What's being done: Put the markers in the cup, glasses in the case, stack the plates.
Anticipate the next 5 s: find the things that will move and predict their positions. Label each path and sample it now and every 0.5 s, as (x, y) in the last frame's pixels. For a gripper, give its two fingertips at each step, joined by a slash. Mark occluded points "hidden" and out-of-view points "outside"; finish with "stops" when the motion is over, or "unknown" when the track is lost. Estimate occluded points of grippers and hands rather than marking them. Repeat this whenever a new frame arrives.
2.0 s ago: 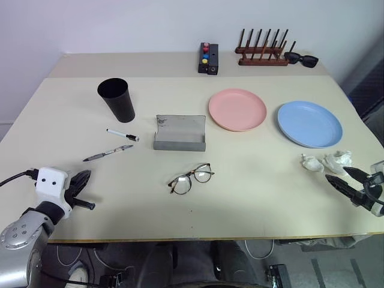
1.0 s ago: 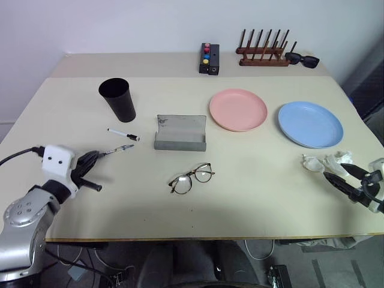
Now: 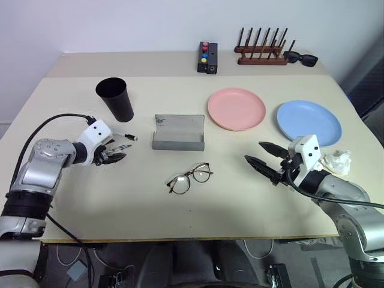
grey ballpoint pen: (108, 153) (105, 158) (111, 135) (109, 59) (103, 52) (106, 61) hidden hidden hidden hidden hidden
left gripper: (114, 140)/(127, 155) (118, 150)/(120, 152) (120, 124)/(122, 126) (111, 43)/(114, 45) (101, 35)/(104, 36) (102, 47)/(111, 49) (96, 53)/(119, 58) (97, 52)/(120, 56) (114, 55)/(141, 76) (128, 109)/(140, 134) (129, 124)/(133, 147)
right gripper: (244, 155)/(259, 142) (242, 155)/(256, 142) (242, 155)/(256, 142) (241, 153)/(255, 139) (236, 138)/(251, 123) (231, 127)/(246, 110) (226, 134)/(240, 117) (226, 134)/(239, 118) (224, 134)/(238, 117) (222, 135)/(236, 118) (222, 137)/(235, 120)

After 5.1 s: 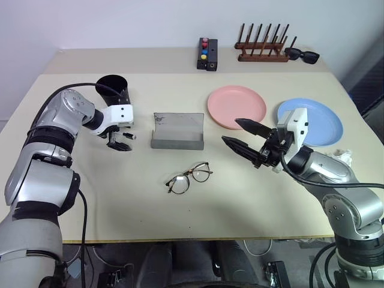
white marker with black cap: (122, 134) hidden (123, 124) (116, 57) (102, 55) (110, 78) (114, 90) (115, 95) hidden (115, 95) (115, 95)
left gripper: (130, 127)/(132, 150) (132, 138)/(134, 143) (136, 113)/(138, 116) (117, 30)/(119, 32) (98, 29)/(102, 30) (101, 46)/(113, 48) (101, 44)/(120, 49) (114, 53)/(132, 61) (164, 116)/(171, 134) (176, 135)/(179, 153) (181, 145)/(181, 156)
right gripper: (221, 137)/(235, 120) (221, 137)/(235, 120) (221, 136)/(234, 118) (217, 131)/(230, 111) (212, 128)/(225, 108) (209, 130)/(222, 110) (211, 131)/(223, 111) (216, 137)/(229, 117) (230, 154)/(241, 135) (221, 159)/(233, 141) (217, 160)/(229, 142)

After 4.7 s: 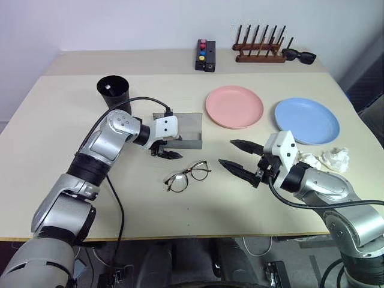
grey glasses case: (178, 133) (177, 130) (177, 130) (177, 130) (178, 130) (174, 137) (169, 143) (166, 147) (163, 150) stops
left gripper: (182, 139)/(183, 157) (180, 149)/(180, 156) (176, 152)/(177, 155) (175, 132)/(177, 143) (175, 134)/(178, 145) (171, 148)/(174, 156) (168, 149)/(171, 160) (169, 145)/(172, 159) (176, 145)/(178, 161) (187, 159)/(188, 171) (189, 163)/(192, 179)
right gripper: (218, 160)/(230, 141) (217, 161)/(229, 142) (217, 160)/(229, 142) (214, 160)/(227, 142) (214, 160)/(226, 142) (213, 159)/(226, 141) (213, 159)/(225, 141) (212, 160)/(225, 141) (212, 161)/(224, 142) (211, 167)/(222, 148) (209, 172)/(220, 152)

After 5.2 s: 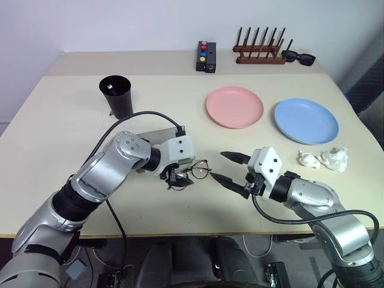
round tortoiseshell eyeglasses: (189, 175) (189, 176) (192, 178) (196, 183) (196, 183) (196, 182) (199, 178) (167, 135) (167, 150) (164, 154) (165, 156)
left gripper: (192, 163)/(194, 182) (194, 168)/(196, 188) (195, 174)/(195, 178) (194, 176)/(195, 180) (196, 175)/(198, 184) (198, 176)/(199, 180) (200, 170)/(200, 173) (166, 128)/(167, 131) (167, 143)/(168, 146) (164, 149)/(164, 152) (164, 139)/(167, 154)
right gripper: (209, 173)/(220, 153) (209, 173)/(219, 153) (209, 173)/(219, 154) (211, 173)/(221, 154) (211, 173)/(222, 154) (213, 175)/(223, 155) (217, 180)/(226, 159) (227, 179)/(237, 160) (217, 186)/(226, 166) (214, 187)/(223, 166) (214, 186)/(223, 165)

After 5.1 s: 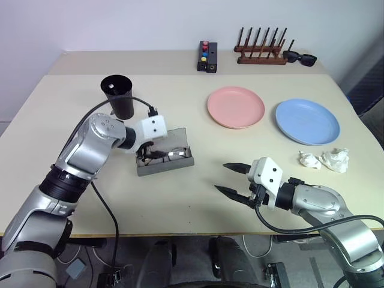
grey glasses case: (163, 152) (162, 153) (165, 159) (165, 162) stops
pink plate: (236, 108) (236, 108) (236, 108) (235, 108) (232, 107) (231, 104) (235, 118) (239, 138) (244, 143) stops
blue plate: (308, 122) (308, 122) (308, 122) (307, 122) (302, 119) (302, 119) (302, 119) (302, 119) (302, 119) (302, 119) (295, 121)
left gripper: (164, 137)/(167, 154) (151, 108)/(152, 110) (157, 146)/(159, 148) (166, 155)/(167, 157) (167, 141)/(168, 144) (168, 147)/(170, 150) (167, 146)/(168, 149) (169, 146)/(170, 148) (176, 145)/(177, 148) (185, 143)/(187, 146) (186, 141)/(188, 143)
right gripper: (214, 185)/(223, 164) (213, 187)/(221, 166) (211, 178)/(219, 157) (218, 170)/(227, 150) (241, 135)/(249, 120) (237, 129)/(238, 120) (238, 146)/(237, 143) (251, 161)/(253, 151) (271, 154)/(276, 136) (294, 138)/(300, 125) (284, 142)/(285, 138)

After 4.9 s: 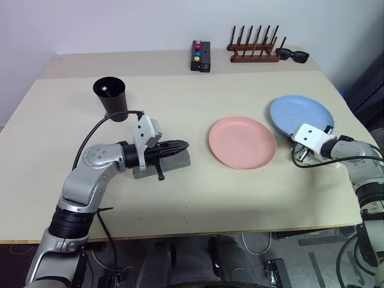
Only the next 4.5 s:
blue plate: (302, 119) (269, 127) (251, 136) (249, 140) (247, 143) stops
small crumpled white tissue: (304, 157) hidden hidden hidden (310, 159) (298, 148) (247, 149) (243, 151) stops
large crumpled white tissue: (329, 157) (332, 158) (333, 158) (333, 158) (333, 158) (333, 158) (338, 161) (334, 159) (338, 158) (329, 139)
left gripper: (188, 143)/(189, 145) (181, 133)/(182, 135) (178, 127)/(179, 129) (192, 133)/(193, 135) (208, 139)/(209, 141) (204, 139)/(205, 141) (197, 139)/(198, 141) (205, 140)/(206, 142) (208, 139)/(210, 141) (208, 139)/(209, 141)
right gripper: (289, 140)/(290, 135) (262, 152)/(263, 148) (248, 162)/(251, 157) (276, 166)/(284, 158) (302, 168)/(314, 159) (301, 155)/(304, 151) (251, 153)/(260, 140) (317, 160)/(332, 151) (336, 158)/(342, 155) (324, 139)/(326, 137)

